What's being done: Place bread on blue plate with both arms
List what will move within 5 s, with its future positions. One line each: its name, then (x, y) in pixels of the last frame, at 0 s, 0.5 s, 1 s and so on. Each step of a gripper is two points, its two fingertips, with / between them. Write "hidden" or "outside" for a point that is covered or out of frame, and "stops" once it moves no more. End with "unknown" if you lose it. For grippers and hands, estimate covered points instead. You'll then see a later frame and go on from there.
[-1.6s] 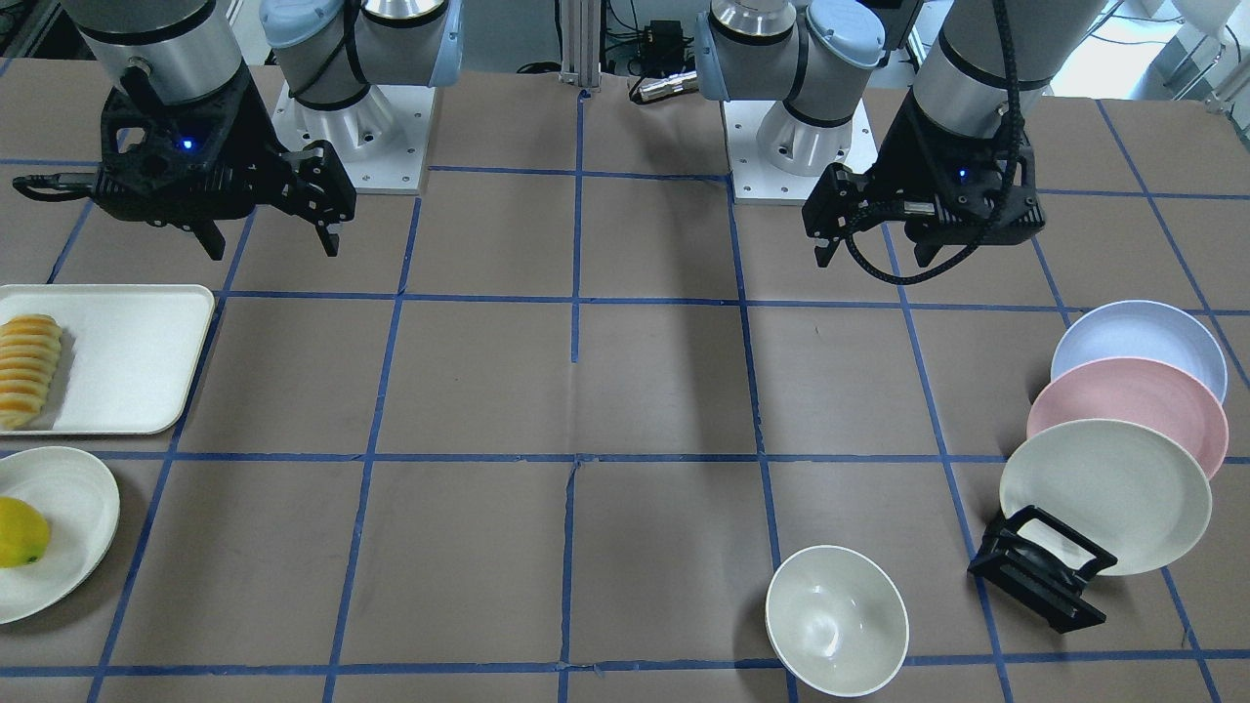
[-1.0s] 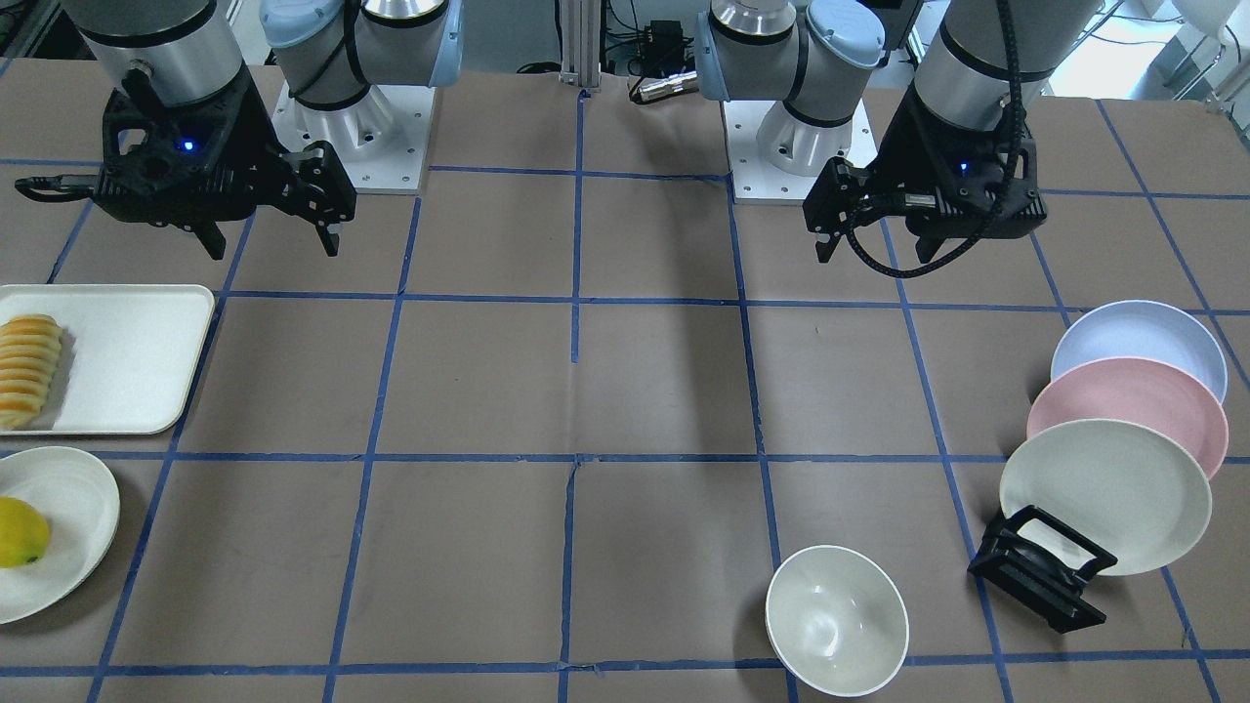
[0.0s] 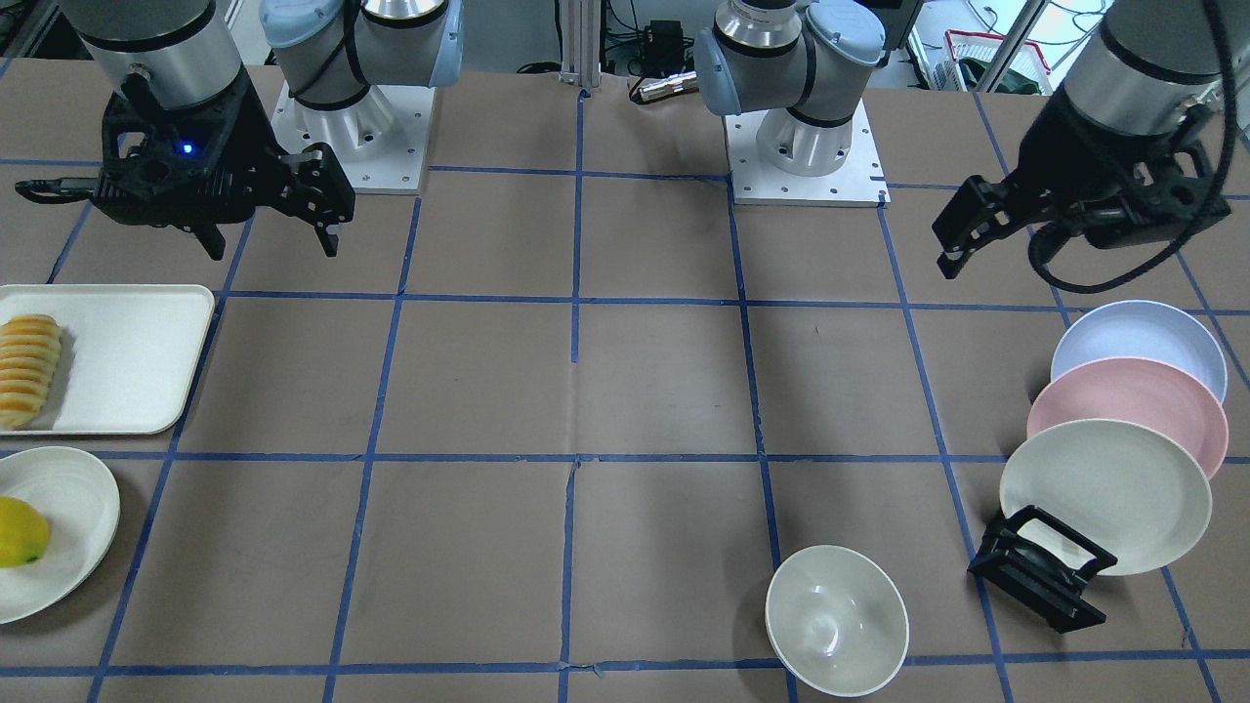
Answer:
blue plate: (1139, 371) (1139, 371) (1139, 371) (1139, 371) (1139, 371) (1139, 371) (1139, 371) (1138, 370) (1137, 369) (1142, 356) (1176, 315)
robot's left gripper: (1035, 258)/(949, 272) (1223, 233)/(1140, 252) outside/(1238, 239) outside outside/(1230, 330) (1245, 344)/(1201, 353) (1223, 353)/(1187, 362) (1213, 357)/(1194, 362) (1212, 351)/(1212, 351) (1221, 341)/(1221, 341) outside

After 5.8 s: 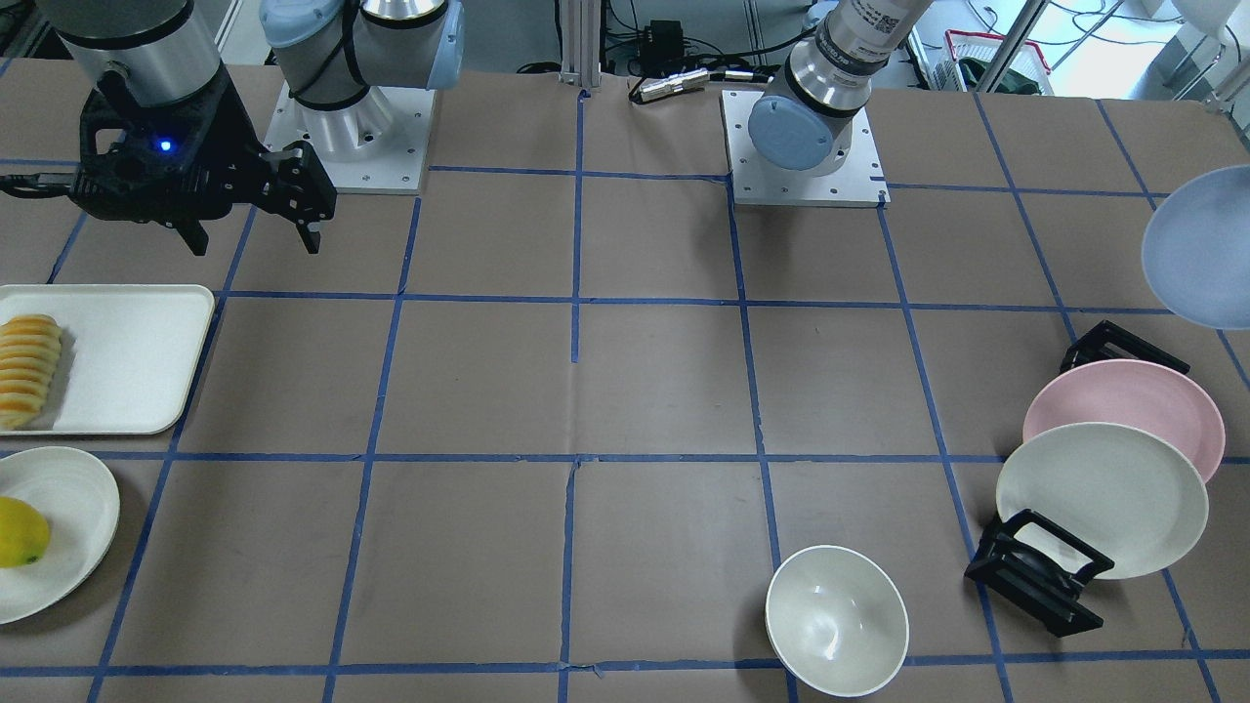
blue plate: (1231, 248) (1243, 236) (1092, 342) (933, 406) (785, 421) (636, 436) (562, 441) stops
robot's left gripper: outside outside (1248, 309)/(1248, 309) (979, 398)/(979, 398) (781, 457)/(781, 457) (660, 435)/(660, 435) (639, 416)/(639, 416) (638, 423)/(638, 423) (645, 426)/(638, 428) (699, 440)/(637, 455) (839, 417)/(756, 431)
robot's right gripper: (313, 247)/(211, 248) (312, 247)/(210, 248) (312, 246)/(210, 247) (312, 244)/(209, 245) (308, 245)/(206, 245) (307, 245)/(205, 245) (293, 245)/(191, 246) (300, 233)/(201, 234) (316, 229)/(215, 233) (308, 249)/(207, 257) (156, 279)/(64, 293)

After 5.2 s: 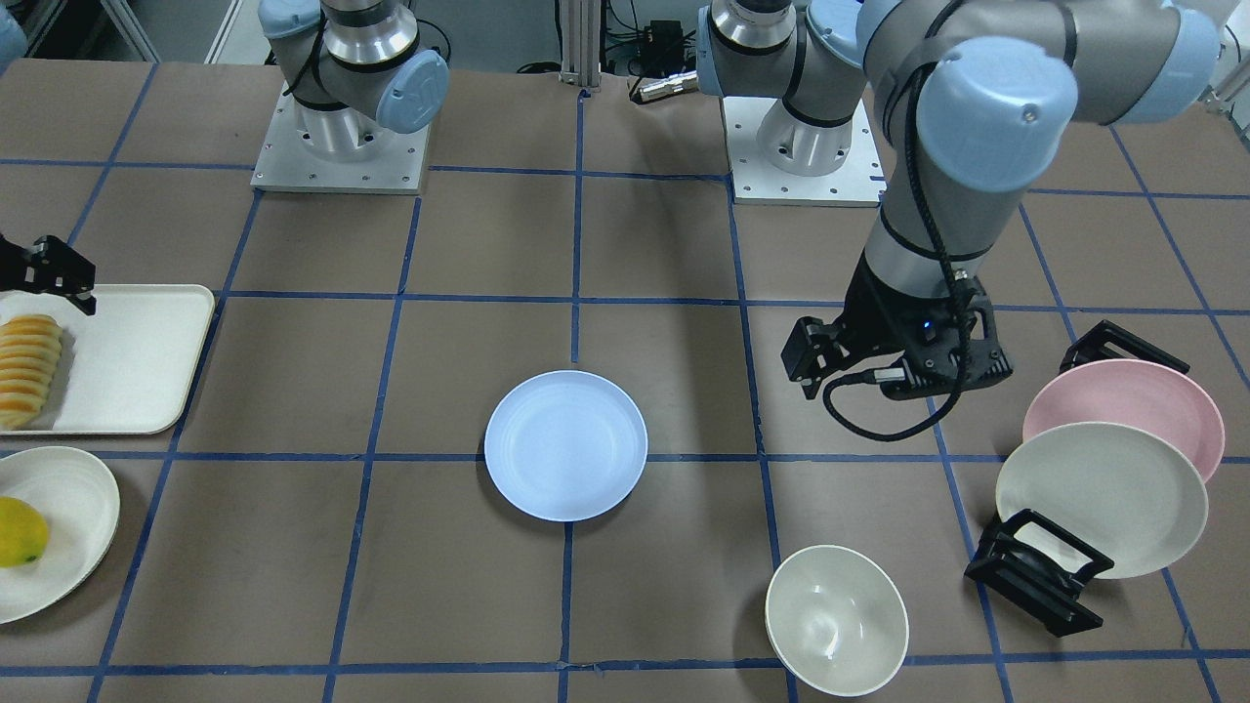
striped bread roll: (23, 369) (23, 369) (23, 369) (21, 367) (50, 369) (252, 394) (421, 417) (479, 432) (537, 447) stops
robot's left gripper: (896, 378)/(809, 392) (938, 305)/(847, 320) (943, 294)/(852, 307) (954, 296)/(864, 308) (953, 295)/(862, 306) (949, 291)/(858, 301) (933, 286)/(844, 293) (939, 284)/(851, 292) (935, 282)/(846, 289) (928, 266)/(839, 272) (928, 249)/(839, 255)
robot's right gripper: (95, 307)/(6, 321) (29, 338)/outside (54, 353)/outside (57, 364)/(11, 373) (44, 362)/(30, 364) (246, 370)/(231, 373) (449, 408)/(438, 410) (550, 425)/(540, 426) (568, 429)/(546, 430) (578, 436)/(508, 440) (455, 393)/(365, 404)

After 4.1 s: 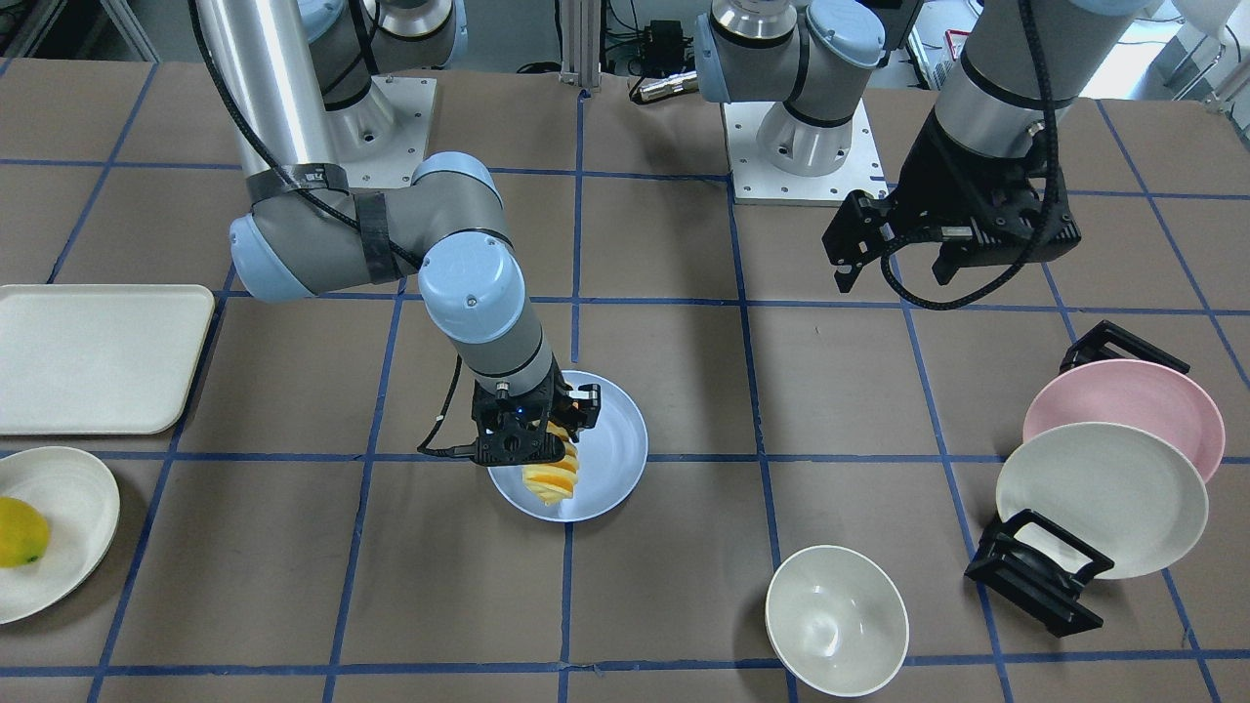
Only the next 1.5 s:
robot's left gripper: (933, 279)/(844, 286) (928, 263)/(839, 269) (928, 247)/(839, 252) (929, 247)/(839, 251)
robot's right gripper: (571, 432)/(539, 434) (565, 434)/(488, 438) (415, 358)/(321, 373) (339, 234)/(231, 246)

